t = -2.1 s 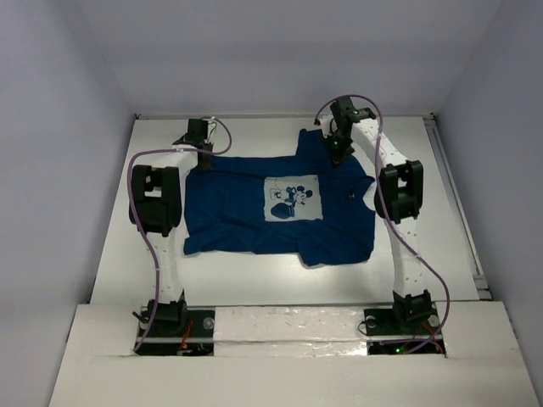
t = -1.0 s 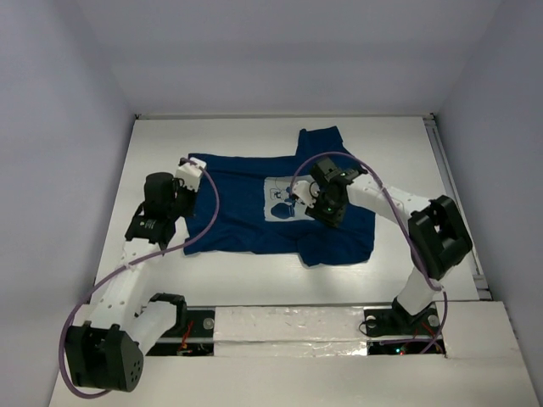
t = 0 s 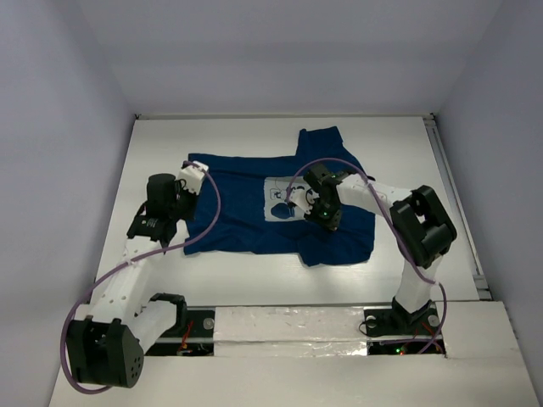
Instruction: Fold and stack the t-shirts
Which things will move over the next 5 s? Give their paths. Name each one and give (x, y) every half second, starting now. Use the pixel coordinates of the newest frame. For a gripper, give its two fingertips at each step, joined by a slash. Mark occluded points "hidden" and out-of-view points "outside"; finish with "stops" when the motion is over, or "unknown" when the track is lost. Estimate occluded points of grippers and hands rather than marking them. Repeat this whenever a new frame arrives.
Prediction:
robot's left gripper: (192, 200)/(194, 201) (200, 221)/(202, 224) (198, 248)/(200, 254) (193, 244)/(196, 250) (195, 243)/(197, 247) (198, 233)/(199, 235) (196, 235)/(197, 237) (190, 240)/(190, 242) (189, 242)/(190, 244) (189, 226)/(190, 228) (191, 221)/(193, 222)
robot's right gripper: (328, 232)/(328, 232) (333, 211)/(333, 211) (338, 213)/(338, 213) (339, 214)/(339, 214) (340, 214)/(340, 214) (350, 205)/(350, 205) (370, 215)/(370, 215) (376, 238)/(376, 238) (374, 228)/(374, 228) (353, 199)/(353, 199) (357, 167)/(357, 167)

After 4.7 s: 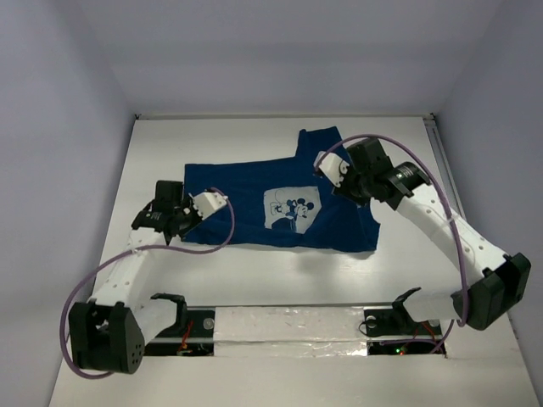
robot's left gripper: (188, 220)/(189, 221) (193, 213)/(194, 215) (196, 208)/(198, 210) (196, 197)/(199, 200) (194, 198)/(198, 202) (194, 201)/(197, 204) stops
robot's right gripper: (350, 192)/(350, 192) (361, 154)/(361, 154) (351, 160)/(351, 160) (347, 163)/(347, 163) (356, 166)/(356, 165) (354, 158)/(357, 154) (346, 174)/(354, 164) (344, 185)/(351, 176) (346, 186)/(348, 183) (344, 184)/(348, 179) (352, 181)/(356, 176)

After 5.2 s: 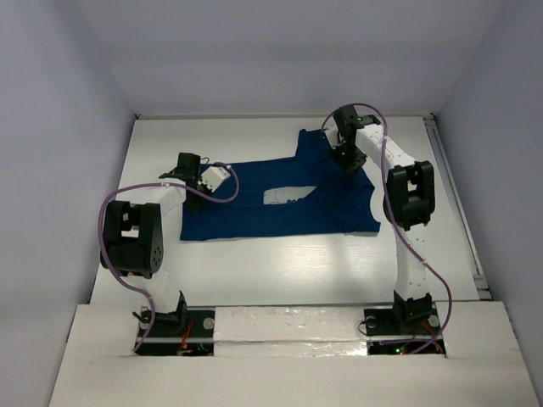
robot's left gripper: (195, 205)/(198, 208) (196, 205)/(198, 208) (195, 205)/(198, 207) (195, 204)/(198, 207) (196, 203)/(200, 207) (196, 203)/(200, 207) (196, 203)/(199, 206) (196, 201)/(199, 204) (195, 196)/(199, 199) (201, 185)/(204, 187) (212, 195)/(213, 195)
robot's right gripper: (349, 177)/(355, 173) (349, 179)/(358, 174) (344, 178)/(352, 174) (346, 180)/(353, 176) (348, 183)/(356, 179) (348, 178)/(348, 178) (346, 159)/(346, 159) (336, 173)/(339, 171) (353, 176)/(360, 171) (339, 156)/(344, 153) (337, 196)/(337, 196)

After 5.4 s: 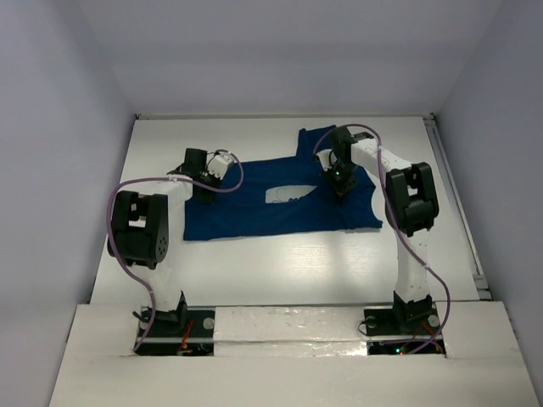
blue Mickey Mouse t-shirt: (286, 191) (289, 206) (290, 214) (283, 217) stops
robot's left gripper: (213, 198)/(214, 199) (210, 204)/(211, 205) (208, 212)/(209, 213) (206, 216)/(207, 217) (217, 183)/(218, 184) (217, 183)/(218, 184) (215, 185)/(217, 186) (215, 184)/(216, 186) (215, 187)/(217, 188) stops
robot's right gripper: (336, 203)/(336, 203) (347, 226)/(347, 226) (351, 232)/(351, 231) (340, 173)/(345, 168) (327, 161)/(335, 155) (341, 150)/(353, 145) (332, 168)/(342, 164) (332, 167)/(342, 164) (336, 172)/(336, 172) (347, 179)/(347, 179) (319, 159)/(324, 157)

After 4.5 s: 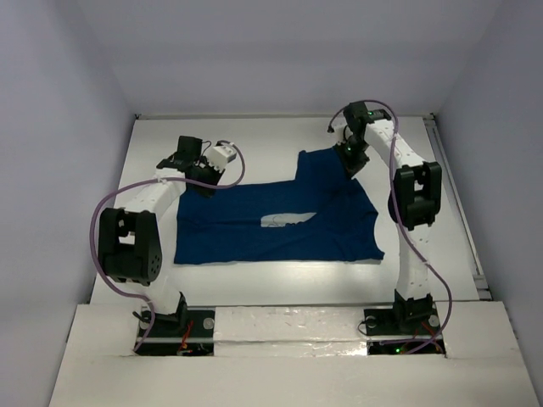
robot's left gripper: (214, 191)/(216, 192) (215, 190)/(216, 192) (214, 191)/(215, 192) (219, 204)/(220, 205) (219, 203)/(220, 204) (217, 206)/(219, 207) (217, 208)/(218, 208) (217, 204)/(218, 205) (216, 200)/(218, 201) (215, 195)/(216, 196) (214, 192)/(215, 193)
robot's right gripper: (347, 179)/(347, 179) (319, 160)/(324, 157) (309, 170)/(312, 168) (323, 182)/(324, 181) (324, 180)/(331, 176) (320, 156)/(332, 150) (324, 162)/(338, 156) (338, 166)/(353, 162) (335, 162)/(349, 160) (342, 166)/(357, 161) (341, 173)/(354, 168)

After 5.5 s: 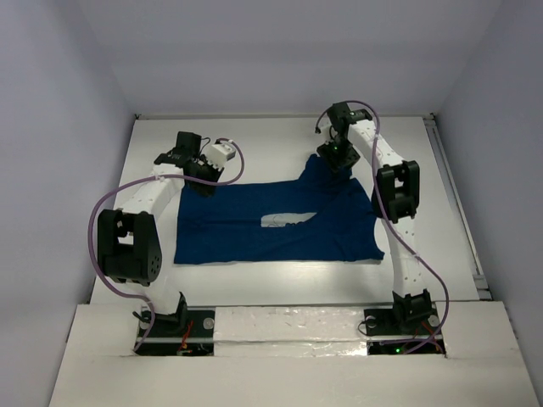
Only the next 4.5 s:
robot's left gripper: (214, 192)/(215, 193) (214, 191)/(215, 192) (214, 190)/(215, 191) (214, 191)/(215, 192) (212, 187)/(214, 188) (214, 188)/(215, 189) (213, 192)/(215, 193) (198, 184)/(200, 186) (180, 168)/(196, 175) (187, 169)/(201, 176)
robot's right gripper: (334, 178)/(347, 170) (316, 165)/(327, 157) (306, 168)/(318, 161) (302, 167)/(311, 162) (305, 175)/(315, 169) (308, 173)/(314, 170) (311, 172)/(312, 171) stops

